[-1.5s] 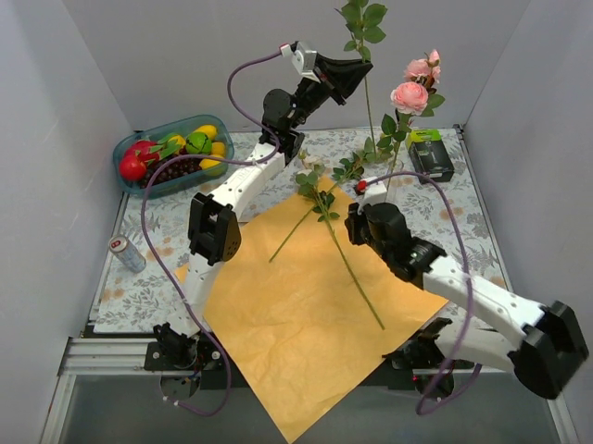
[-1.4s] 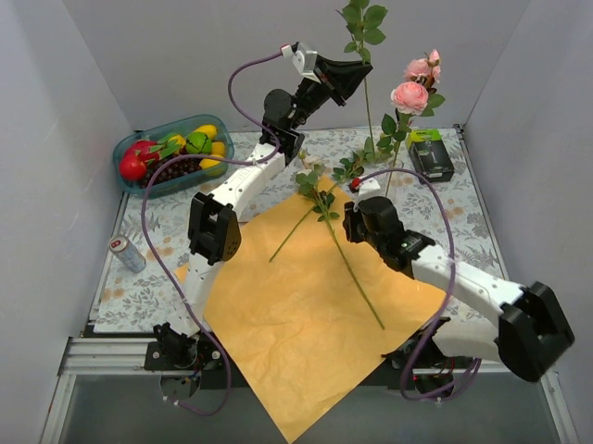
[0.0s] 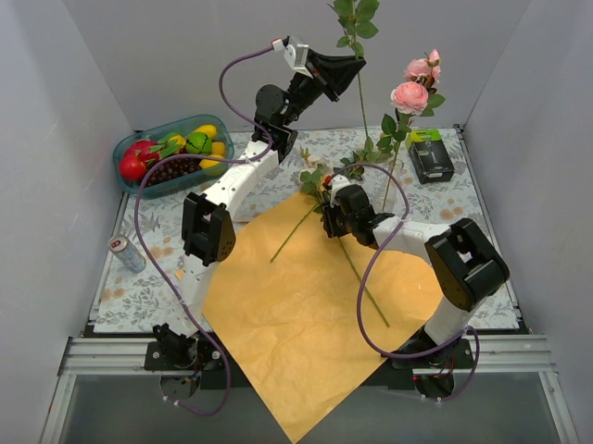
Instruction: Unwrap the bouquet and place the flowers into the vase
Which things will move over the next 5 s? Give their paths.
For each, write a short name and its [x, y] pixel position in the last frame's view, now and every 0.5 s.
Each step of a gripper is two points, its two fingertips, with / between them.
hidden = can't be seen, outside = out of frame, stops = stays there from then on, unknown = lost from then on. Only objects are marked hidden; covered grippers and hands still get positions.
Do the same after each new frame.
peach rose stem: [357, 37] [357, 37] [355, 36] [348, 32] [294, 16] hidden [142, 4] [158, 8] [236, 20] [283, 53] [282, 59]
white rose stem: [332, 218] [332, 220] [332, 220] [329, 217] [320, 170] [330, 86] [346, 64] [350, 86] [376, 54] [382, 50] [325, 72]
robot's left gripper: [362, 58]/[363, 59] [362, 58]/[363, 59] [360, 56]/[361, 57] [359, 53]/[360, 55] [303, 17]/[304, 19] outside outside outside [239, 1]/[240, 2] [314, 95]/[315, 96] [304, 81]/[304, 82]
robot's right gripper: [325, 226]/[334, 223] [326, 230]/[335, 227] [335, 235]/[343, 232] [332, 231]/[332, 231] [330, 183]/[330, 183] [331, 108]/[331, 108] [362, 79]/[362, 79] [364, 118]/[364, 118] [397, 58]/[397, 58] [389, 72]/[389, 72] [343, 107]/[343, 107]

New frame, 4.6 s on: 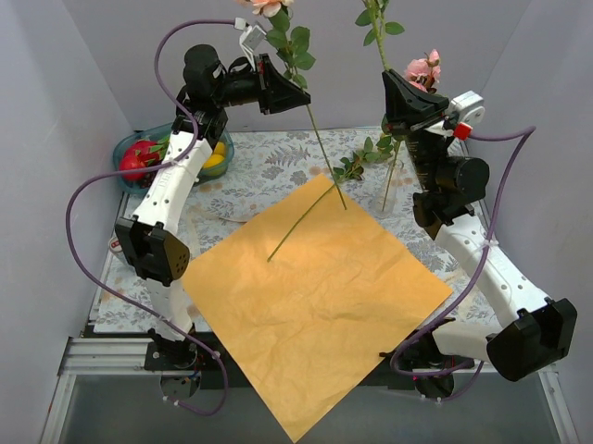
peach rose stem: [293, 63] [278, 57] [283, 53] [288, 51] [292, 51] [291, 47] [289, 35] [298, 42] [308, 50] [311, 52] [310, 47]
white rose stem: [383, 51] [306, 79] [299, 66] [317, 65] [347, 73] [357, 84] [364, 84] [404, 79] [444, 74] [456, 79] [459, 85]
robot's left gripper: [311, 97]/[311, 98] [304, 77]/[305, 78] [311, 78]/[312, 80] [314, 81]/[314, 82] [315, 80]/[315, 81] [314, 78]/[315, 79] [299, 48]/[300, 49] [299, 76]/[300, 77] [321, 77]/[322, 79] [324, 78]/[325, 79] [328, 75]/[329, 77]
robot's right gripper: [386, 70]/[386, 70] [326, 114]/[326, 114] [303, 114]/[303, 114] [292, 109]/[292, 109] [291, 103]/[291, 103] [289, 94]/[293, 91] [296, 97]/[296, 97] [369, 55]/[370, 55] [405, 72]/[406, 72] [427, 84]/[427, 84] [431, 91]/[432, 91]

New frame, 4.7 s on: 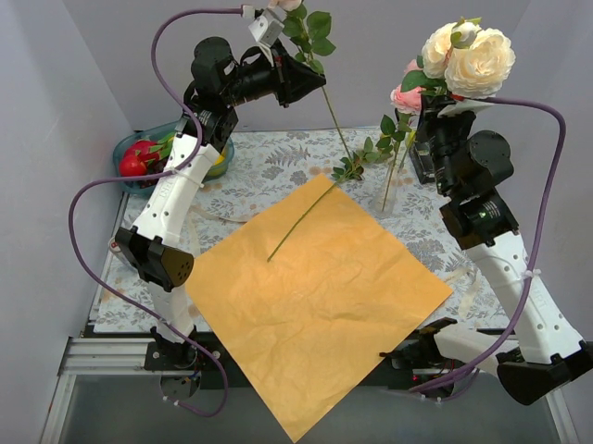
peach rose stem: [310, 51] [310, 44] [326, 42] [338, 48] [348, 50] [347, 50] [346, 49] [341, 46] [341, 49] [344, 52] [353, 61]
white rose stem: [451, 85] [466, 85] [471, 83] [456, 96] [453, 103] [453, 106] [453, 107] [453, 107] [453, 108] [450, 111] [444, 112]
pink rose stem: [408, 117] [408, 117] [413, 118] [410, 117] [417, 118] [407, 117] [396, 117] [391, 118] [391, 119] [388, 120] [385, 120]
robot's left gripper: [325, 77]/[326, 78] [333, 70]/[333, 71] [350, 67]/[351, 68] [360, 73]/[360, 74] [369, 79]/[370, 80] [369, 76]/[370, 78] [367, 74]/[367, 76] [359, 69]/[360, 71] [359, 75]/[360, 77] [360, 83]/[361, 84] [369, 91]/[370, 92]
robot's right gripper: [427, 91]/[428, 91] [436, 89]/[436, 89] [441, 92]/[441, 92] [424, 111]/[425, 111] [417, 121]/[417, 121] [415, 125]/[415, 125] [413, 124]/[414, 124] [413, 123]/[413, 123] [413, 124]/[413, 124] [412, 127]/[412, 127] [406, 130]/[408, 130]

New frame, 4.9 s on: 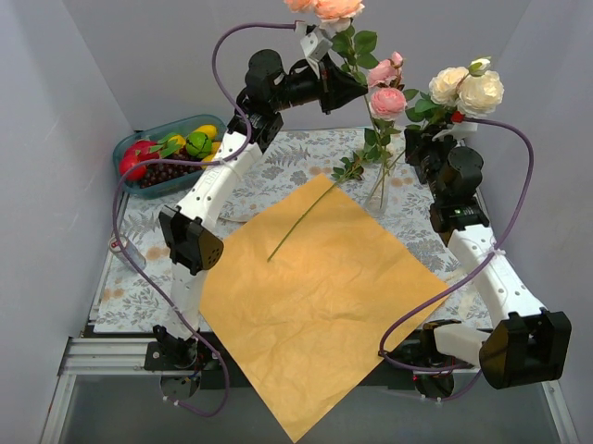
peach rose stem: [351, 59] [364, 72] [367, 79] [370, 87] [373, 94] [372, 95] [371, 96] [371, 96] [377, 93] stops
white rose stem: [445, 113] [440, 110] [443, 107] [446, 103] [448, 100] [449, 102] stops
cream rose stem: [339, 185] [339, 185] [339, 185] [339, 185] [339, 185] [339, 185] [339, 185] [339, 185] [338, 184] [329, 186] [308, 164]
pink rose stem: [385, 120] [389, 119] [392, 119] [396, 119] [399, 119] [399, 119] [399, 118] [400, 117] [404, 116] stops
robot's left gripper: [367, 86]/[368, 88] [380, 104]/[381, 106] [392, 109]/[393, 110] [391, 125]/[397, 136] [375, 125]/[390, 152] [293, 141]/[316, 173] [253, 151]/[279, 177] [249, 152]/[274, 178] [247, 151]/[273, 177] [246, 150]/[272, 176] [239, 142]/[268, 163]
robot's right gripper: [408, 129]/[408, 129] [390, 133]/[409, 134] [391, 145]/[421, 148] [396, 179]/[426, 187] [348, 201]/[377, 204] [310, 214]/[338, 216] [298, 189]/[322, 196] [313, 190]/[335, 198] [319, 191]/[332, 196] [320, 195]/[320, 195] [309, 200]/[309, 200]

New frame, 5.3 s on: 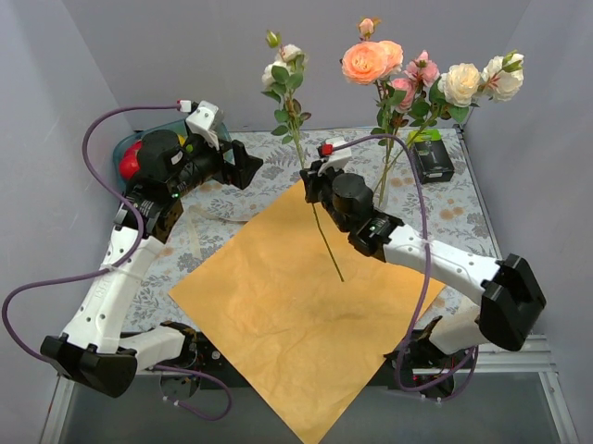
cream rose stem: [297, 134] [313, 82] [353, 65] [388, 52] [386, 62] [376, 68] [367, 66] [324, 73] [272, 74] [252, 71] [266, 72]
robot's left gripper: [233, 144]/[262, 159] [229, 143]/[261, 155] [234, 145]/[265, 154] [233, 139]/[264, 151] [229, 135]/[259, 146] [228, 139]/[258, 150] [237, 140]/[263, 151] [254, 117]/[275, 131] [273, 108]/[297, 128] [262, 103]/[292, 118] [265, 100]/[296, 118]
robot's right gripper: [303, 170]/[303, 170] [323, 129]/[323, 129] [377, 91]/[377, 91] [385, 83]/[385, 83] [382, 101]/[382, 101] [372, 108]/[372, 108] [373, 107]/[373, 107] [338, 113]/[338, 113] [295, 122]/[295, 122] [290, 122]/[290, 122] [283, 129]/[283, 129]

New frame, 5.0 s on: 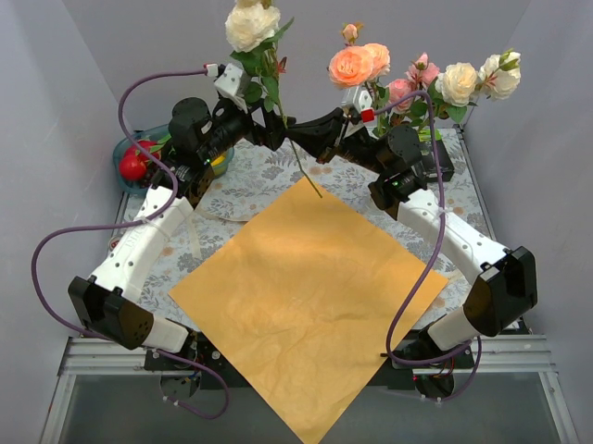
cream rose stem: [267, 72] [272, 74] [285, 72] [305, 69] [372, 56] [424, 56] [436, 55] [439, 60] [432, 76] [429, 86] [428, 94]
robot's left gripper: [266, 101]/[297, 119] [265, 101]/[296, 122] [259, 100]/[292, 122] [224, 92]/[264, 111] [212, 124]/[250, 136] [211, 123]/[249, 134] [214, 122]/[251, 134] [212, 121]/[248, 132] stops
robot's right gripper: [282, 129]/[282, 129] [281, 132]/[281, 132] [281, 132]/[281, 132] [305, 128]/[305, 128] [360, 98]/[360, 98] [393, 102]/[393, 102] [399, 99]/[399, 99] [399, 103]/[399, 103] [397, 113]/[397, 113] [398, 124]/[398, 124] [397, 135]/[397, 135]

